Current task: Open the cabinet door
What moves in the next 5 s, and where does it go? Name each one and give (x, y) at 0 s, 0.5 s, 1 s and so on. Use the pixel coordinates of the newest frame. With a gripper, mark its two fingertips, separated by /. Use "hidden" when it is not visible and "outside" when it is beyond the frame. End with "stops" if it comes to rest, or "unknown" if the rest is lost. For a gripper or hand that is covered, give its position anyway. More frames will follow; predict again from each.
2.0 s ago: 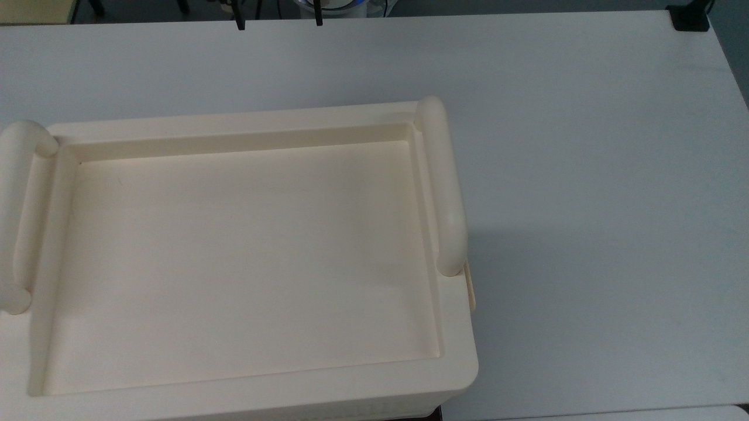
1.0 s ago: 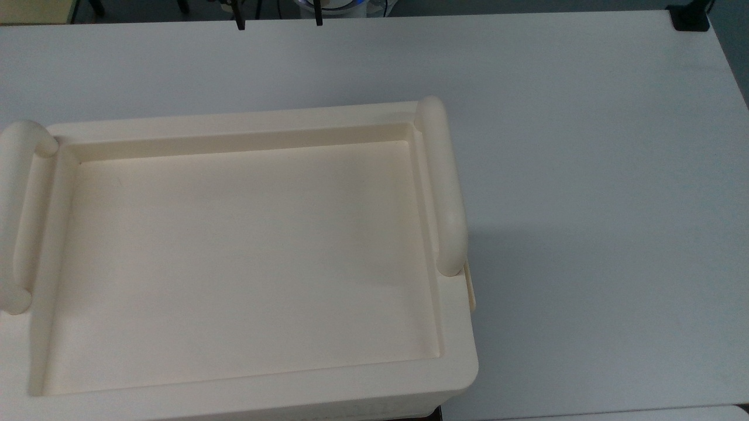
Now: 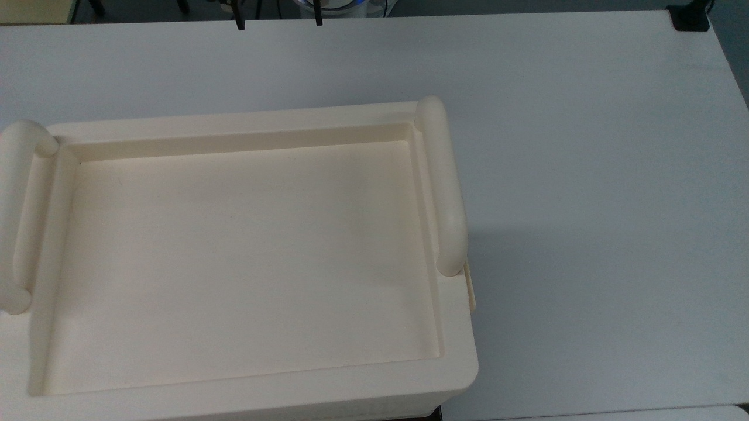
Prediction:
black two-finger gripper: (241, 28)/(320, 25) (241, 28)/(318, 25) (226, 25)/(305, 19) (221, 20)/(301, 11) (222, 28)/(300, 19) (227, 49)/(295, 41) (249, 78)/(300, 70) (289, 106)/(340, 95) (319, 119)/(371, 111) (333, 136)/(387, 129) (340, 147)/(383, 141)

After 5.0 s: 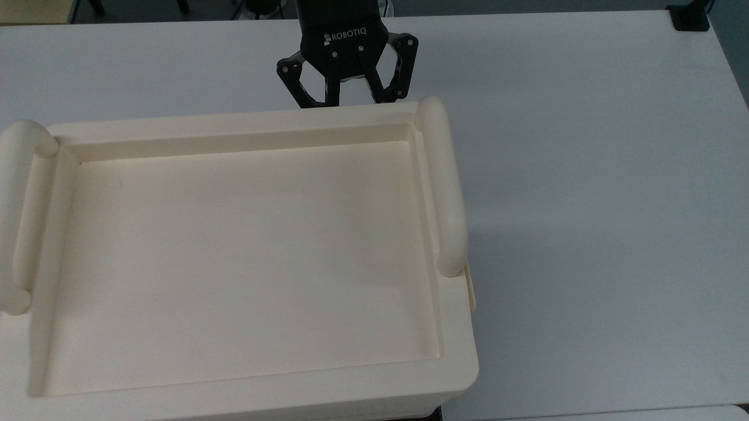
cream cabinet door: hidden hidden hidden (263, 123) (224, 99) (183, 80) (153, 72) (137, 69) (129, 69) stops
cream plastic cabinet: (234, 264) (234, 264) (233, 264) (228, 263) (216, 263) stops
black two-finger gripper: (341, 147)/(383, 141) (355, 153)/(374, 151) (351, 136)/(370, 133) (330, 90)/(348, 85) (240, 53)/(285, 37) (191, 21)/(231, 2) outside outside outside outside outside

